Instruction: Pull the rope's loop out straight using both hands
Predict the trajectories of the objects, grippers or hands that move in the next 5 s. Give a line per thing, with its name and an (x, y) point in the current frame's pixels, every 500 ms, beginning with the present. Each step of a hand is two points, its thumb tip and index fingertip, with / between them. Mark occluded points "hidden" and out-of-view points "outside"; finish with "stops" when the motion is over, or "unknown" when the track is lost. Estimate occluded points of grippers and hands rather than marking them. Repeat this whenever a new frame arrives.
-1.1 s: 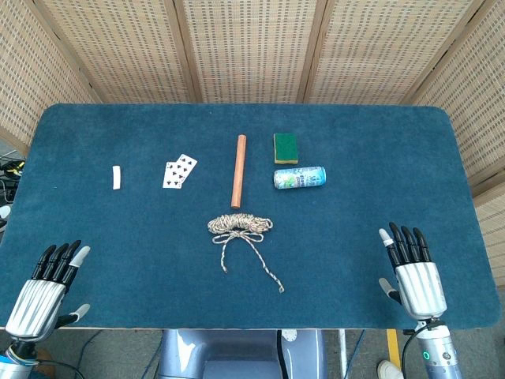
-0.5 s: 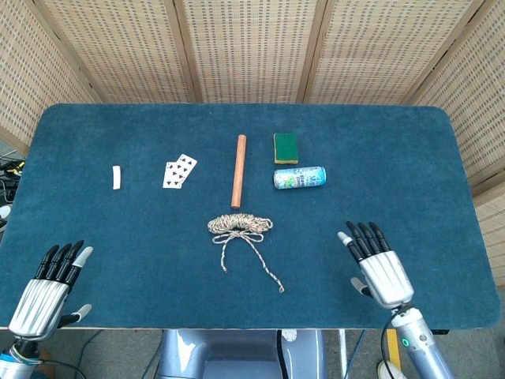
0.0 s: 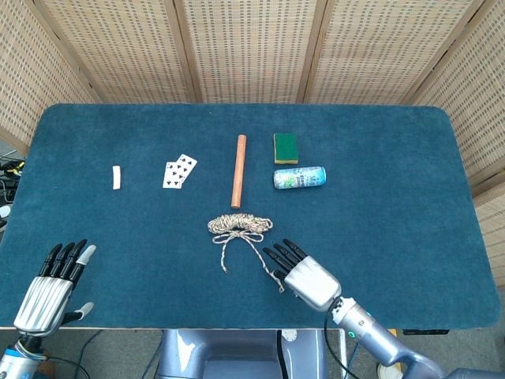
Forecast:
left robot hand: (92, 304)/(94, 246) (93, 303)/(96, 246) (93, 303)/(97, 246) (94, 304)/(97, 247) (95, 305)/(98, 247) (95, 305)/(99, 248) (95, 304)/(99, 247) (96, 304)/(100, 247) (97, 304)/(102, 247) (110, 295)/(121, 242) (156, 274)/(171, 241)
right robot hand: (282, 283)/(274, 272) (274, 289)/(266, 285) (279, 287)/(272, 284) (286, 280)/(282, 277) (295, 270)/(290, 260) (296, 274)/(288, 253) (290, 274)/(285, 255) (289, 271)/(286, 257) (291, 268)/(288, 259) (291, 265)/(287, 258) (288, 264)/(285, 257)

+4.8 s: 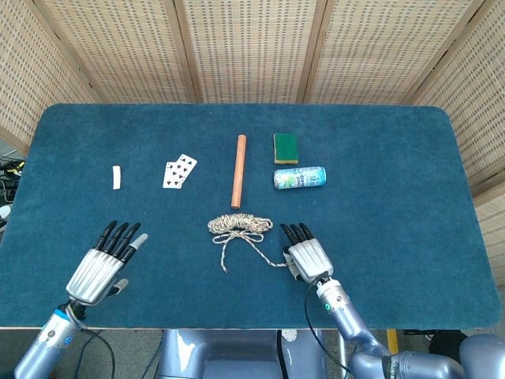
left robot hand: (126, 281)/(146, 235) (200, 263)/(209, 249) (224, 260)/(232, 254) (231, 263)/(238, 258) (234, 264)/(241, 260) (235, 263)/(240, 261) (233, 262)/(237, 260) (224, 256)/(229, 254) (191, 241)/(195, 236) (151, 224)/(154, 219) (134, 221)/(137, 215)
right robot hand: (290, 265)/(286, 257) (286, 263)/(282, 256) (286, 262)/(283, 255) (286, 263)/(283, 256) (287, 263)/(284, 256) (288, 262)/(285, 256) (289, 261)/(286, 254) (292, 260)/(289, 253) (306, 250)/(303, 243) (335, 234)/(332, 226) (353, 228)/(351, 221)

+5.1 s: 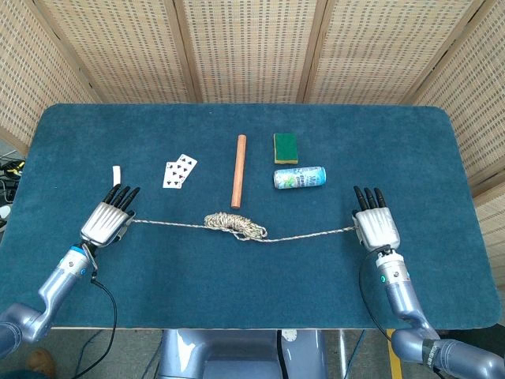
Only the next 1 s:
left robot hand: (131, 220)/(133, 214) (124, 241)/(137, 192) (82, 262)/(77, 205)
right robot hand: (357, 227)/(354, 220) (354, 240)/(348, 190) (368, 265)/(368, 215)

